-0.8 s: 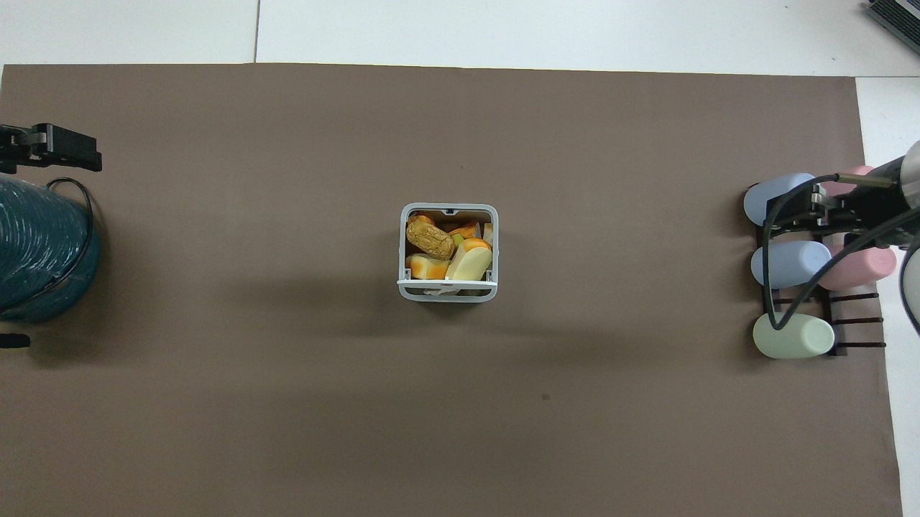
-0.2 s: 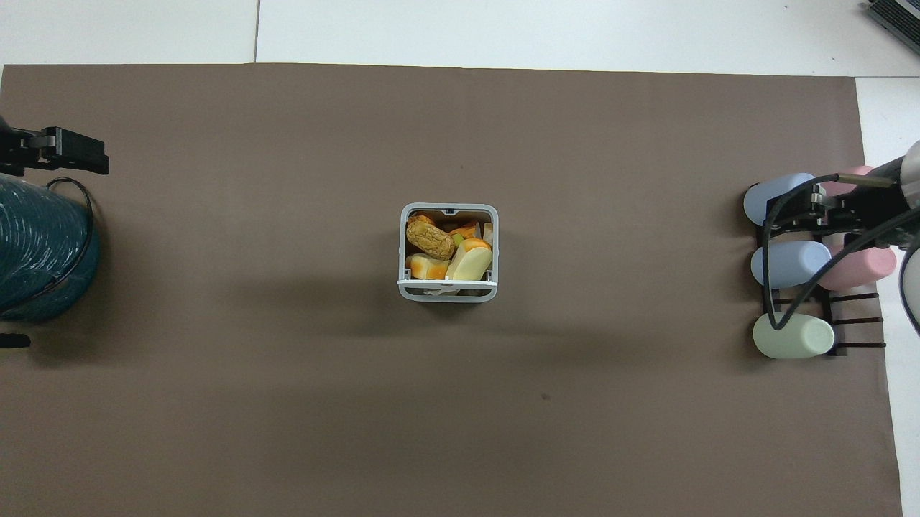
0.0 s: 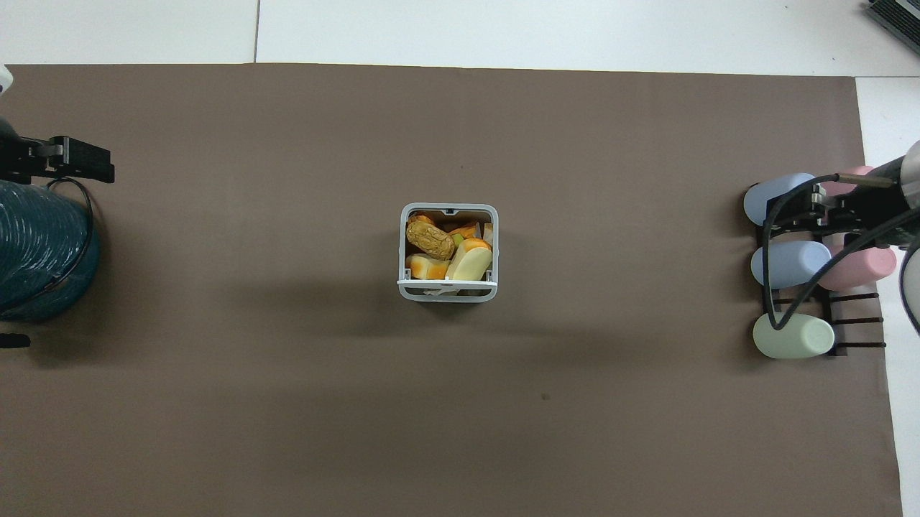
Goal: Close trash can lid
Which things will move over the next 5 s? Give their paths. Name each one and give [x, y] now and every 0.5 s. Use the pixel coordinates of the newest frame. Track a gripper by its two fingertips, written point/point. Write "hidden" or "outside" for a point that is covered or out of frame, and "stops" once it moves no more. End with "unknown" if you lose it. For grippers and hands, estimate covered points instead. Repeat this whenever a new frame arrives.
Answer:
white trash can lid: [448, 286] [448, 286] [448, 286] [448, 286] [448, 286] [448, 286] [448, 286] [448, 286] [448, 284] [448, 273] [448, 266]
left gripper: [114, 174]/[111, 159] [132, 185]/[130, 172] [168, 195]/[167, 182] [200, 209]/[201, 197] [240, 236]/[241, 224] [305, 284]/[305, 275] [351, 305]/[351, 297] [399, 314]/[399, 305] [439, 311]/[439, 302] [456, 278]/[454, 270] [462, 264]/[459, 256]

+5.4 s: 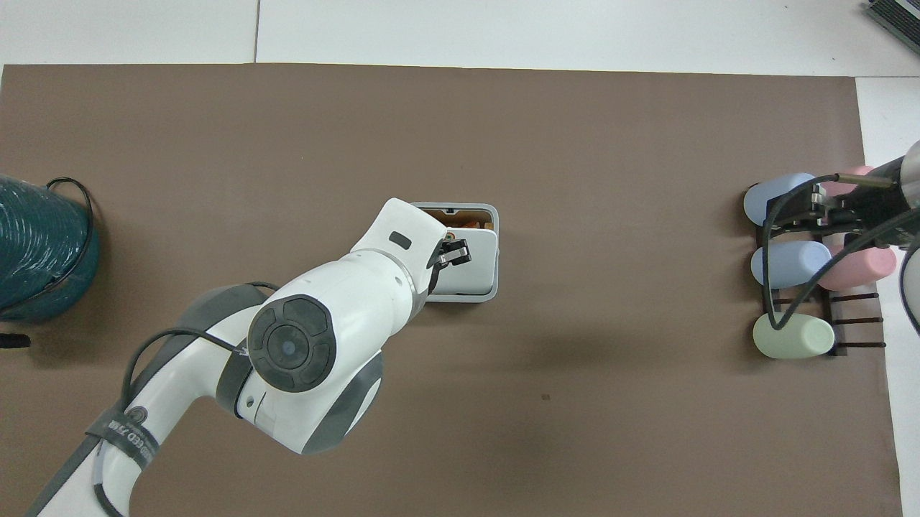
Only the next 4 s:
left gripper: [466, 254]/[463, 247] [469, 241]/[466, 234] [474, 228]/[471, 221] [474, 227]/[472, 220] [475, 222]/[472, 215] [424, 196]/[422, 189] [293, 208]/[291, 199] [210, 234]/[210, 225] [188, 257]/[190, 246]

